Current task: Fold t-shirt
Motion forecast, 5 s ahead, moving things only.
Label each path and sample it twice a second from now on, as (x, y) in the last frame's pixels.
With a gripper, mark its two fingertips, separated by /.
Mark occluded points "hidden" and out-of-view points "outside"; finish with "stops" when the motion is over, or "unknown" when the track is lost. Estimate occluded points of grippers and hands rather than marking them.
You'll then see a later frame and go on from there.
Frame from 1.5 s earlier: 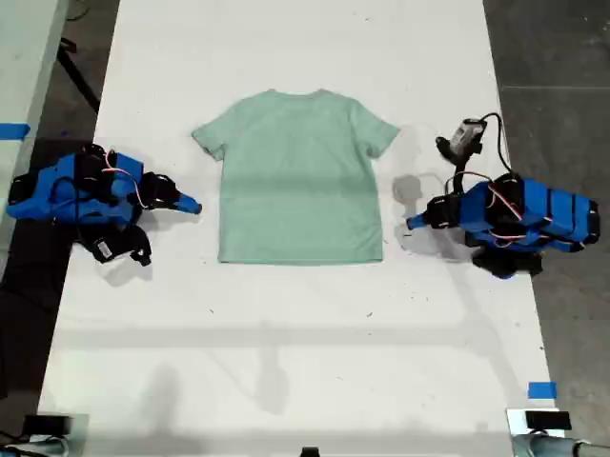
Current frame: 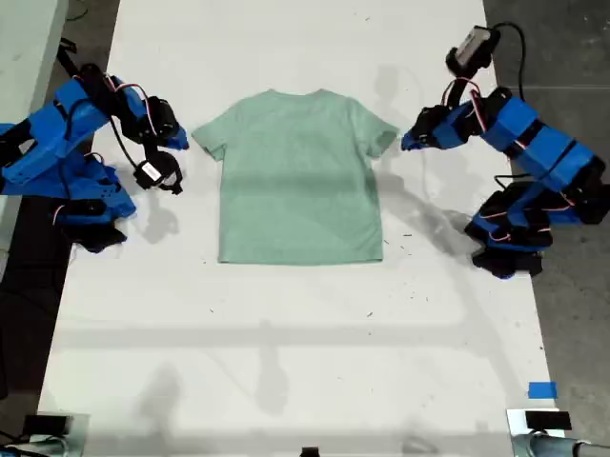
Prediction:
mint green t-shirt: (298, 175) (298, 175) (298, 175) (310, 170) (306, 174) (304, 175) stops
robot's left gripper: (183, 148)/(184, 148) (179, 141)/(195, 137) (182, 142)/(199, 138) (182, 138)/(199, 134) (188, 138)/(204, 135) (198, 137)/(214, 134) (215, 133)/(233, 130) (213, 131)/(228, 129) (223, 107)/(224, 107) (273, 107)/(274, 107) (283, 89)/(300, 88)
robot's right gripper: (409, 145)/(407, 145) (407, 126)/(384, 124) (398, 127)/(375, 129) (393, 125)/(391, 125) (366, 125)/(364, 125) (332, 135)/(330, 135) (334, 136)/(316, 135) (333, 152)/(320, 154) (363, 176)/(358, 176) (386, 207)/(376, 208) (398, 225)/(380, 227)

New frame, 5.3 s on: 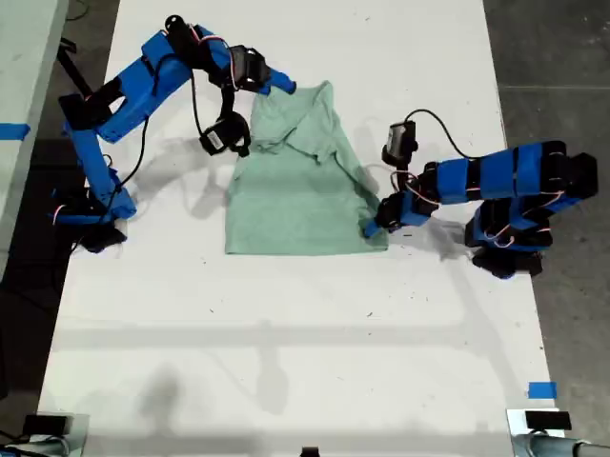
mint green t-shirt: (301, 178) (294, 176) (290, 175) (289, 174) (289, 174) (285, 174) (286, 174) stops
robot's left gripper: (274, 90)/(291, 90) (255, 119)/(271, 122) (246, 132)/(262, 135) (207, 224)/(225, 227) (218, 242)/(237, 245) (224, 236)/(225, 236) (248, 216)/(249, 216) (289, 240)/(302, 246) (256, 230)/(281, 243) (245, 233)/(269, 242) (255, 239)/(279, 246)
robot's right gripper: (390, 229)/(373, 231) (370, 216)/(369, 216) (311, 234)/(310, 234) (315, 222)/(300, 226) (327, 215)/(314, 218) (344, 214)/(332, 216) (357, 215)/(347, 217) (362, 215)/(352, 216) (354, 218)/(346, 218) (350, 224)/(329, 226) (336, 234)/(311, 238)

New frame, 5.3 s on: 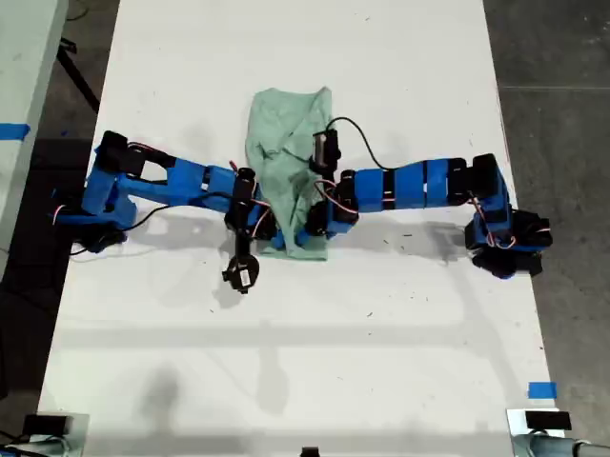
mint green t-shirt: (291, 172) (292, 175) (293, 211) (294, 215) (296, 198) (296, 188) (296, 188) (296, 188) (297, 186) (299, 182) (301, 178)
robot's left gripper: (254, 240)/(277, 248) (259, 240)/(260, 241) (243, 286)/(244, 286) (255, 258)/(256, 258) (266, 175)/(269, 175) (260, 132)/(270, 131) (233, 156)/(238, 156) (200, 197)/(200, 197) (194, 198)/(194, 198) stops
robot's right gripper: (327, 238)/(307, 241) (327, 244)/(325, 244) (334, 279)/(333, 279) (323, 248)/(321, 248) (325, 184)/(323, 184) (355, 133)/(335, 124) (406, 170)/(395, 165) (387, 191)/(387, 191) (306, 214)/(306, 214) (310, 181)/(310, 181) (355, 113)/(355, 112)

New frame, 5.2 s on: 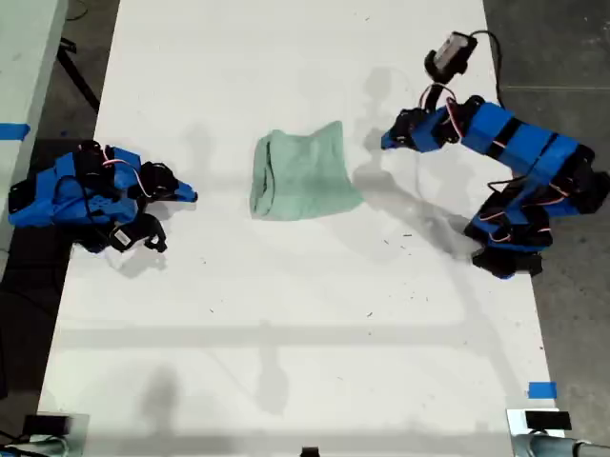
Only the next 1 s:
robot's right gripper: (383, 140)/(383, 139) (419, 203)/(419, 203) (419, 201)/(419, 201)

